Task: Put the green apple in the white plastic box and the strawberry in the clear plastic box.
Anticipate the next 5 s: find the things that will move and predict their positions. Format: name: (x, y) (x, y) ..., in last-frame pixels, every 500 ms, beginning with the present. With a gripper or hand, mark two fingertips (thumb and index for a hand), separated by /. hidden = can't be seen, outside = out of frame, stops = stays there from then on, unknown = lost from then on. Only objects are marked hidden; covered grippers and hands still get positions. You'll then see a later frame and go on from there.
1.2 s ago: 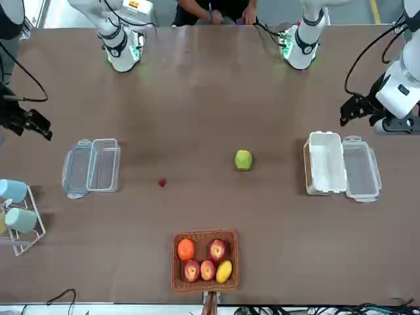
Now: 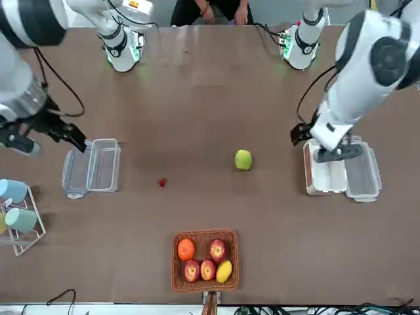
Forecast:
green apple: (243, 160) (243, 160) (243, 160) (244, 160) (244, 160) (245, 161) (263, 164) (305, 173) (328, 169) (327, 165) (323, 167)
red strawberry: (162, 182) (162, 182) (162, 182) (162, 182) (162, 182) (162, 182) (162, 182) (160, 182) (158, 183) (138, 177) (121, 169)
left gripper: (84, 152)/(58, 141) (128, 180)/(103, 170) (161, 186)/(143, 182) (172, 177)/(156, 181) (170, 178)/(158, 181) (168, 179)/(159, 182) (167, 181)/(159, 182) (164, 183)/(157, 182) (162, 184)/(155, 182) (142, 177)/(135, 175) (124, 170)/(117, 168)
right gripper: (294, 145)/(318, 146) (253, 155)/(272, 158) (239, 162)/(255, 164) (235, 160)/(253, 163) (236, 160)/(253, 163) (236, 160)/(253, 163) (254, 164)/(270, 166) (295, 173)/(313, 175) (320, 171)/(336, 171) (319, 167)/(335, 168) (328, 162)/(347, 162)
hand on the right: (236, 21)/(239, 25) (221, 22)/(223, 26) stops

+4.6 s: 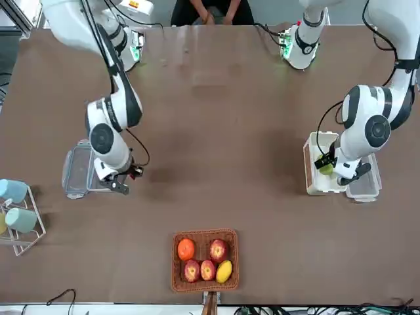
green apple: (325, 165) (323, 167) (320, 169) stops
red strawberry: (133, 175) (118, 168) (102, 160) (100, 165) (101, 167) (108, 165) (112, 163) stops
left gripper: (137, 176)/(130, 174) (121, 169)/(114, 167) (105, 162)/(98, 159) (104, 167)/(96, 164) (104, 169)/(97, 166) (107, 167)/(94, 165) (105, 165)/(87, 164) (94, 166)/(74, 165) (85, 167)/(62, 166) (78, 153)/(52, 150) (73, 142)/(45, 138)
right gripper: (318, 166)/(333, 167) (330, 161)/(350, 160) (343, 156)/(367, 154) (356, 131)/(386, 131) (354, 120)/(386, 122) (355, 119)/(387, 122) (354, 119)/(385, 122) stops

